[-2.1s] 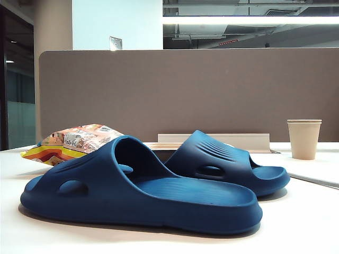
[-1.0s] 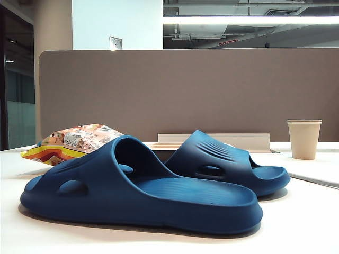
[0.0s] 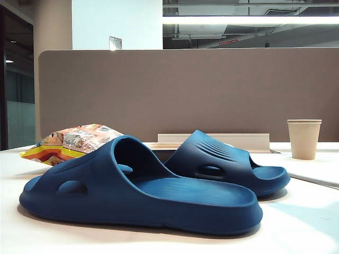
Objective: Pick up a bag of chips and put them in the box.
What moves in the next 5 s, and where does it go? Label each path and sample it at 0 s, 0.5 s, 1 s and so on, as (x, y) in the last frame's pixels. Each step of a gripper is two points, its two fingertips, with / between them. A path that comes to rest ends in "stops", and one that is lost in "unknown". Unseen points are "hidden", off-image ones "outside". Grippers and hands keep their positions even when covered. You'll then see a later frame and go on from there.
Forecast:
bag of chips: (78, 146) (78, 146) (78, 146) (78, 146) (78, 146) (81, 146) (86, 146) (93, 135) (108, 105) (146, 72) (173, 95)
shallow beige container: (181, 152) (181, 152) (181, 152) (181, 152) (181, 152) (182, 152) (186, 152) (191, 152) stops
robot's left gripper: outside (50, 63)/(56, 58) (30, 109)/(36, 102) (33, 136)/(44, 123) (34, 153)/(48, 136) (47, 160)/(60, 140) (55, 157)/(60, 149) (63, 140)/(64, 137) (70, 99)/(70, 97) (125, 68)/(126, 66) (147, 74)/(149, 72)
robot's right gripper: outside outside outside (186, 52)/(189, 55) (181, 50)/(184, 52) (181, 51)/(184, 53) (181, 51)/(184, 53) (182, 51)/(184, 54) (202, 67)/(205, 68) (223, 59)/(226, 59) (252, 22)/(252, 22)

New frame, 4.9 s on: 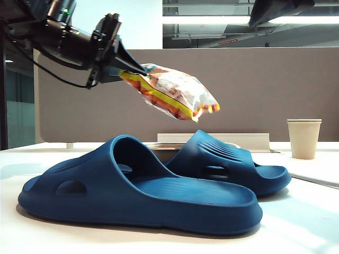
bag of chips: (172, 92) (177, 115) (172, 123) (179, 130) (186, 130) stops
blue slipper: (208, 168) (208, 168) (210, 168) (221, 171) (226, 172) stops
robot's left gripper: (145, 75)/(146, 73) (155, 88)/(156, 87) (153, 92)/(154, 91) (150, 111)/(151, 110) (148, 129)/(149, 128) (147, 129)/(153, 123) (125, 91)/(133, 81) outside outside outside outside
robot's right gripper: (250, 24)/(252, 24) (257, 35)/(258, 35) (257, 36)/(258, 36) (256, 37)/(258, 37) (258, 42)/(259, 42) (258, 46)/(260, 46) (259, 57)/(261, 57) (261, 60)/(262, 60) (255, 66)/(256, 66) (247, 64)/(248, 64) (246, 47)/(247, 48)

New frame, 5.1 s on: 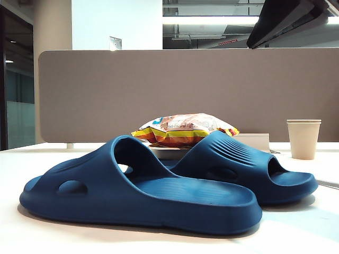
robot's right gripper: (247, 46)/(248, 47) (246, 43)/(247, 44) (229, 35)/(230, 36) (218, 43)/(219, 43) (212, 34)/(213, 34) (211, 38)/(212, 38) (211, 38)/(212, 38) (209, 45)/(210, 46) (219, 109)/(220, 109) (225, 136)/(226, 136) (225, 137)/(227, 137)

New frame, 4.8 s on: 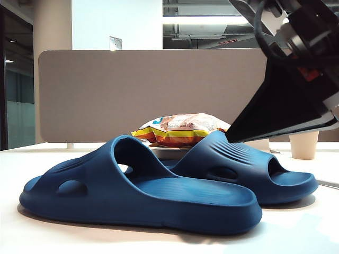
robot's right gripper: (225, 137)/(227, 137) (225, 137)/(227, 137) (230, 138)/(231, 138) (252, 124)/(253, 124) (288, 115)/(289, 115) (313, 94)/(315, 94) (331, 104)/(333, 105) outside outside outside outside

